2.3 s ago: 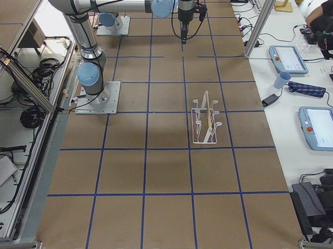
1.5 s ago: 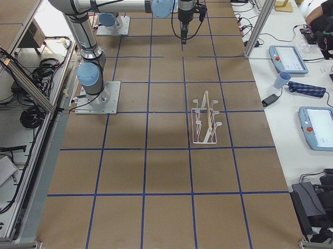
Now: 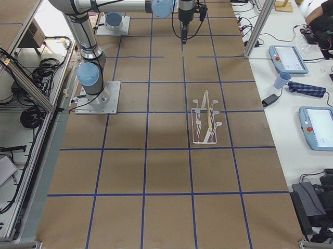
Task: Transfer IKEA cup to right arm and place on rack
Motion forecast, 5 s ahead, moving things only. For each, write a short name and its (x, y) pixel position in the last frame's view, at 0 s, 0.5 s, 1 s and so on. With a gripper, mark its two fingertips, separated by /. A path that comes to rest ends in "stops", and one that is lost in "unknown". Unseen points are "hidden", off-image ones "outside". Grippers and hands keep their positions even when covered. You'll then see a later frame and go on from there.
robot's left gripper: outside outside outside outside outside outside outside/(172, 0) (175, 0)/(173, 1) outside outside outside

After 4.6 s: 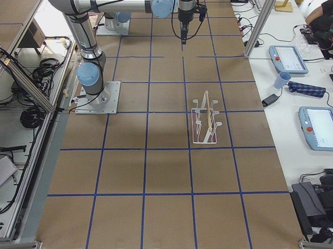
robot's left gripper: outside outside outside outside outside (184, 3)/(184, 2) (186, 4)/(185, 4) (184, 2)/(184, 1) stops
robot's right gripper: (185, 34)/(184, 44) (185, 34)/(184, 44) (186, 35)/(185, 46) (187, 38)/(183, 51) (185, 36)/(178, 50) (184, 26)/(174, 40) (188, 13)/(176, 27) outside/(181, 15) outside/(181, 6) outside/(179, 3) outside/(178, 3)

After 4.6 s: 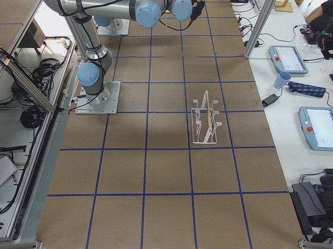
yellow cup: hidden hidden hidden hidden hidden hidden hidden (191, 63) (197, 80) (196, 90) (196, 99)
robot's left gripper: (182, 1)/(182, 1) (182, 2)/(182, 1) (182, 2)/(182, 1) (183, 6)/outside (185, 5)/outside (188, 4)/outside (187, 6)/outside (180, 13)/(178, 6) (178, 13)/(176, 12) (181, 0)/(178, 4) outside
robot's right gripper: outside/(179, 3) outside/(178, 3) outside/(179, 1) outside/(180, 1) outside/(181, 4) (188, 8)/(182, 20) (189, 33)/(185, 44) (193, 54)/(191, 64) (199, 73)/(199, 81) (199, 86)/(200, 95) (198, 90)/(198, 99)

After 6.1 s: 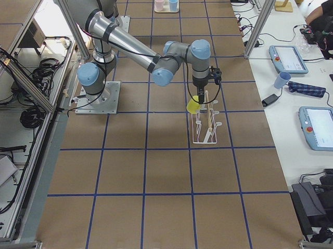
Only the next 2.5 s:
robot's right gripper: (200, 91)/(201, 104) (199, 81)/(200, 94) (189, 63)/(190, 77) (182, 52)/(183, 65) (182, 35)/(184, 46) (183, 30)/(184, 41)

